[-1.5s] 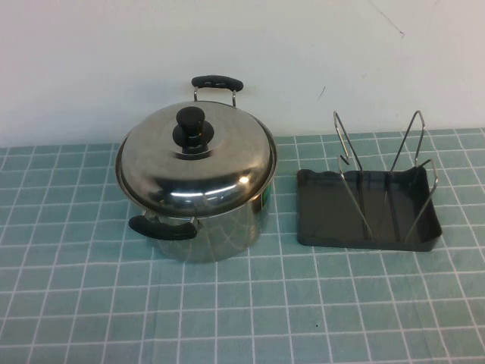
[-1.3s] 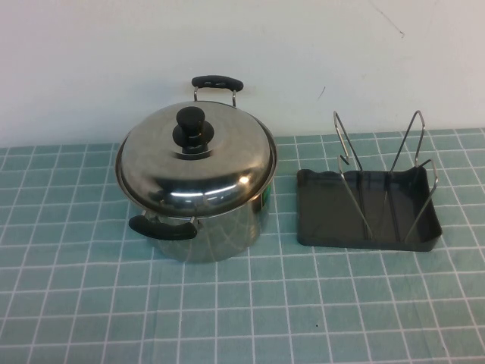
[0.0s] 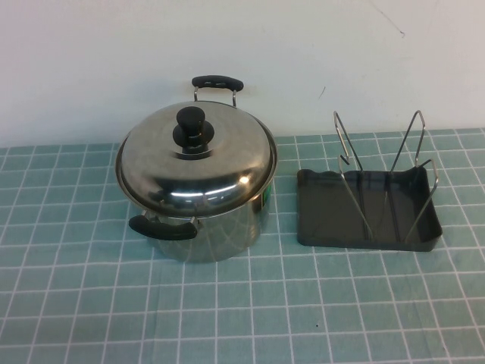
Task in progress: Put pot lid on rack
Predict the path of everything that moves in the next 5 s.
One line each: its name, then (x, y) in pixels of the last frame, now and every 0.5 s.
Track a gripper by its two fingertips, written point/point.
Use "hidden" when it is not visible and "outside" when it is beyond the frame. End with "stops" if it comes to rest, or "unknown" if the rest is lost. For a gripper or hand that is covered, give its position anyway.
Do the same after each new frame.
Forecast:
steel pot lid with black knob: (196, 158) (196, 158) (196, 158) (196, 158) (196, 158) (196, 157) (194, 144) (214, 83) (345, 55) (466, 171) hidden
robot's left gripper: outside outside outside (103, 137)/(103, 137) (187, 101)/(205, 109) (180, 103)/(221, 117) (186, 115)/(208, 122) (162, 2)/(190, 9) outside outside outside

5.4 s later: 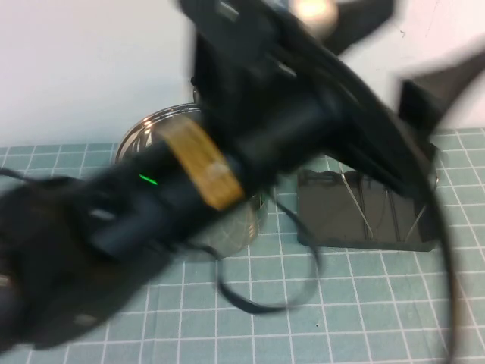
steel pot lid with black knob: hidden (466, 137) (408, 120) (383, 138) (381, 155) stops
robot's left gripper: outside (222, 109)/(223, 109) (218, 182)/(219, 182) (221, 178)/(221, 178) (185, 190)/(185, 190) outside (21, 258)/(21, 258) (108, 340)/(108, 340) (109, 343)/(109, 343) (22, 324)/(22, 324) outside
robot's right gripper: outside outside (397, 97)/(401, 96) (373, 163)/(378, 160) (398, 117)/(422, 104) (461, 61)/(462, 59) outside outside outside stops

